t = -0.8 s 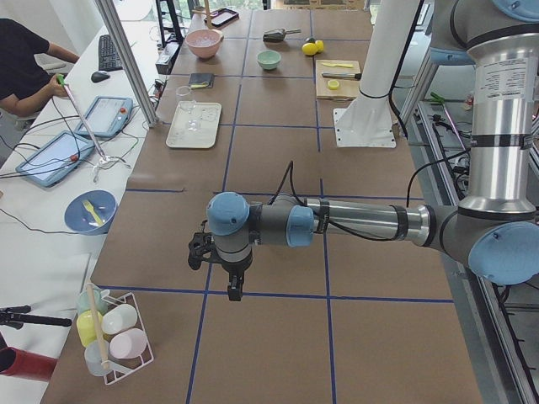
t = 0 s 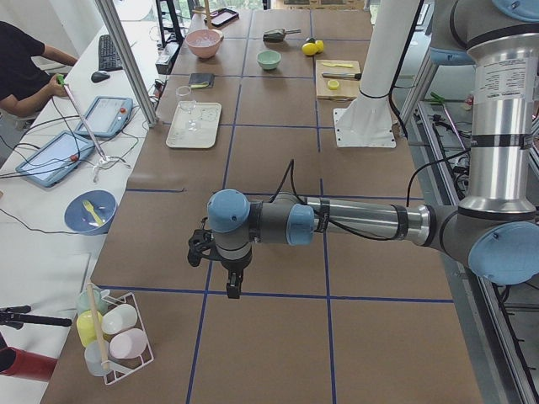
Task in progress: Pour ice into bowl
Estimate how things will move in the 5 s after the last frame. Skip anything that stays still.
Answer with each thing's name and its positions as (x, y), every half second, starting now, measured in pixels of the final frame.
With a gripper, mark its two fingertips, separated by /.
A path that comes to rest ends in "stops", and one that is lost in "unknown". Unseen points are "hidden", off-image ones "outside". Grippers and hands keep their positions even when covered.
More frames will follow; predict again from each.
green bowl: (269, 60) (269, 60) (269, 60) (269, 60) (269, 60) (269, 60) (269, 60) (271, 60) (268, 57) (271, 79) (274, 102)
robot's left gripper: (237, 292)/(242, 262) (233, 289)/(239, 259) (232, 288)/(239, 258) (231, 286)/(238, 256) (231, 285)/(238, 255) (231, 284)/(238, 255) (230, 284)/(238, 254) (230, 284)/(237, 254) (228, 281)/(236, 251) (226, 276)/(235, 247) (226, 269)/(235, 241)
robot's right gripper: (269, 11)/(269, 5) (269, 12)/(269, 6) (271, 25)/(270, 20) (270, 44)/(271, 38) (273, 53)/(273, 47) (275, 59)/(274, 52) (275, 60)/(275, 54) (275, 59)/(275, 58) (273, 56)/(272, 55) (272, 73)/(273, 72) (280, 106)/(281, 105)

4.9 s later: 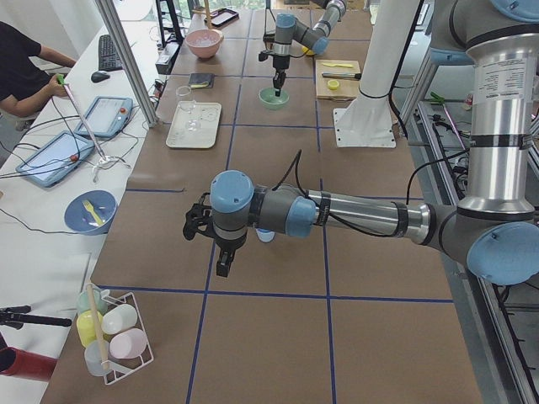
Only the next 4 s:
green bowl: (274, 98) (274, 114) (274, 128) stops
robot's left gripper: (226, 270)/(235, 241) (223, 267)/(234, 238) (222, 266)/(233, 237) (222, 266)/(233, 237) (222, 266)/(233, 237) (222, 263)/(234, 235) (225, 233)/(236, 209) (246, 228)/(253, 205) (271, 231)/(272, 209)
robot's right gripper: (280, 99)/(280, 99) (279, 121)/(279, 121) (282, 126)/(282, 126) (283, 128)/(283, 127) (282, 129)/(284, 126) (278, 126)/(284, 120) (267, 94)/(275, 91) (264, 77)/(271, 73) (264, 75)/(271, 71)

